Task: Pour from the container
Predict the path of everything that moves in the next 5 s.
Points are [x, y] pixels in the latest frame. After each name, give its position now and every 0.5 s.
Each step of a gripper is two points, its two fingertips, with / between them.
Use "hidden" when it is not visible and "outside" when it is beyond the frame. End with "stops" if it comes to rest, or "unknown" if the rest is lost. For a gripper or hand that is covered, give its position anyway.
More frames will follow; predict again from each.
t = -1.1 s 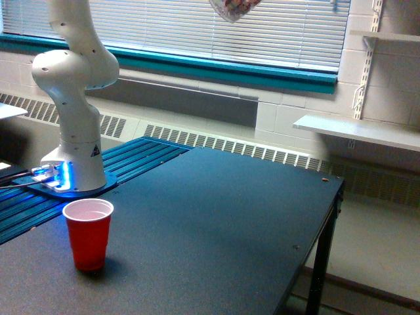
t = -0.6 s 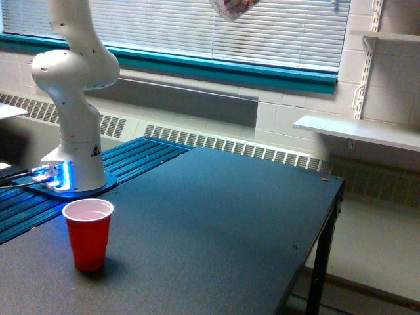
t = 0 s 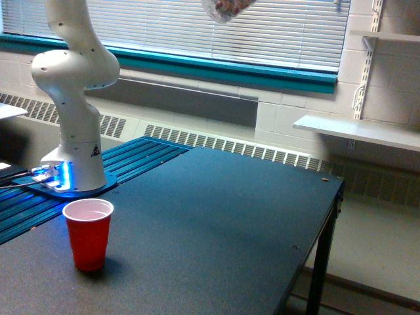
clear plastic cup: [228, 0] [205, 7] [179, 41] [158, 59] [132, 76] [104, 93] [83, 105] [68, 120] [63, 134] [65, 147] [66, 156]
pile of wrapped candies: [232, 5] [205, 11] [175, 51] [154, 68] [128, 83] [98, 98] [78, 109] [61, 122] [57, 137] [58, 149] [58, 157]
gripper: outside outside [169, 53]/[173, 52] [149, 81]/[153, 80] [126, 82]/[130, 82] [93, 100]/[97, 99] [74, 108]/[78, 107] [56, 123]/[60, 122] [53, 139]/[57, 137] [55, 152]/[59, 150] [54, 158]/[58, 156]

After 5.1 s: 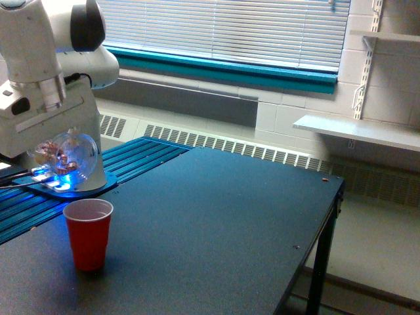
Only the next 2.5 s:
clear plastic cup: [66, 157] [77, 166] [86, 169] [88, 161] [83, 155] [75, 152]
red plastic cup: [88, 234] [88, 234] [92, 237] [101, 244] stops
pile of wrapped candies: [58, 158] [71, 170] [87, 182] [97, 194] hidden hidden
wrapped candy: hidden hidden hidden [92, 177] [116, 214] [127, 249]
wrapped candy: hidden hidden hidden [95, 185] [148, 225] [191, 253]
gripper: [55, 159]/[58, 157] [69, 171]/[72, 169] [71, 170]/[74, 168] [75, 162]/[78, 160] [72, 154]/[75, 152] [61, 152]/[65, 150]

